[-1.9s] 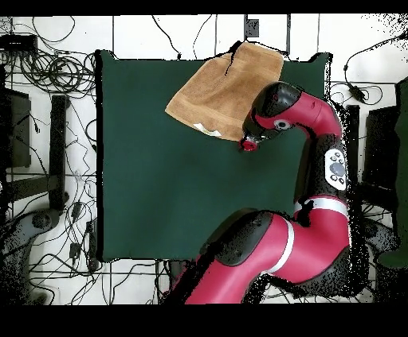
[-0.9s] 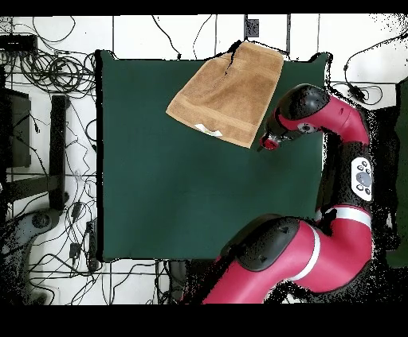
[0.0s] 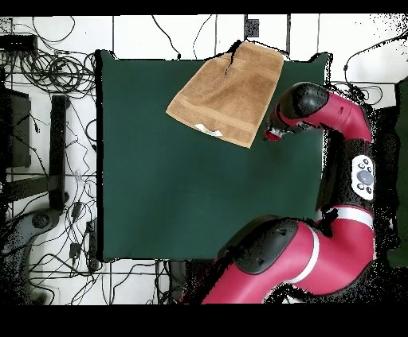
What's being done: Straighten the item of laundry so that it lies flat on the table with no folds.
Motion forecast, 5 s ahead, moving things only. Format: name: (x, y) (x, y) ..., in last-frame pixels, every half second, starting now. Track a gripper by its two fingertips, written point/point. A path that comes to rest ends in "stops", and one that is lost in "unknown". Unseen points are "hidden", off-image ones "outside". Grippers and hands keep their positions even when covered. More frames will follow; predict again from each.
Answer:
gripper: (266, 139)/(271, 130) (267, 139)/(271, 129) (266, 144)/(269, 134) (267, 144)/(271, 134) (269, 147)/(273, 137) (264, 145)/(268, 135) (262, 149)/(266, 140) (265, 144)/(269, 135) (267, 134)/(272, 125) (263, 142)/(268, 132) (256, 142)/(260, 132)

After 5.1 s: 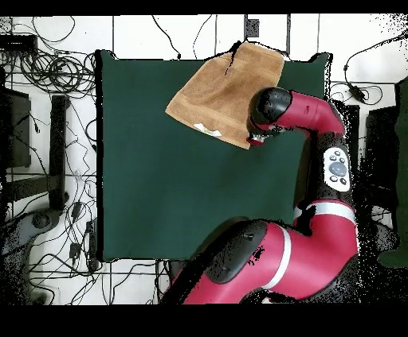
gripper: (254, 144)/(257, 134) (255, 145)/(258, 135) (255, 144)/(258, 134) (258, 145)/(261, 134) (274, 143)/(278, 132) (283, 137)/(285, 125) (281, 139)/(282, 128) (272, 140)/(275, 128) (268, 138)/(270, 126) (260, 141)/(263, 130) (253, 142)/(255, 131)

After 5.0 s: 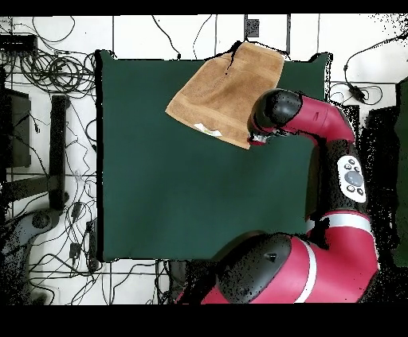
gripper: (253, 142)/(256, 131) (247, 142)/(249, 131) (243, 142)/(246, 131) (238, 145)/(241, 134) (238, 144)/(241, 133) (239, 143)/(241, 133) (239, 137)/(239, 137) stops

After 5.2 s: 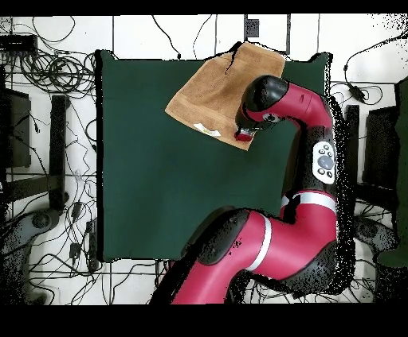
gripper: (239, 138)/(239, 138) (239, 140)/(239, 138) (237, 147)/(240, 137) (238, 146)/(240, 137) (240, 147)/(242, 137) (240, 147)/(243, 137) (240, 147)/(243, 137) (243, 136)/(243, 136) (243, 136)/(243, 136) (243, 137)/(243, 137) (242, 142)/(243, 140)

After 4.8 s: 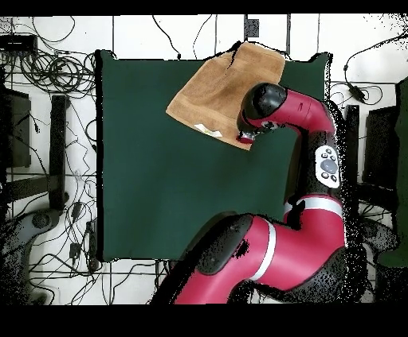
gripper: (243, 138)/(243, 138) (241, 151)/(243, 141) (242, 153)/(244, 143) (242, 153)/(244, 143) (242, 153)/(244, 143) (243, 152)/(245, 142) (243, 151)/(245, 141) (243, 151)/(245, 141) (245, 141)/(246, 141) stops

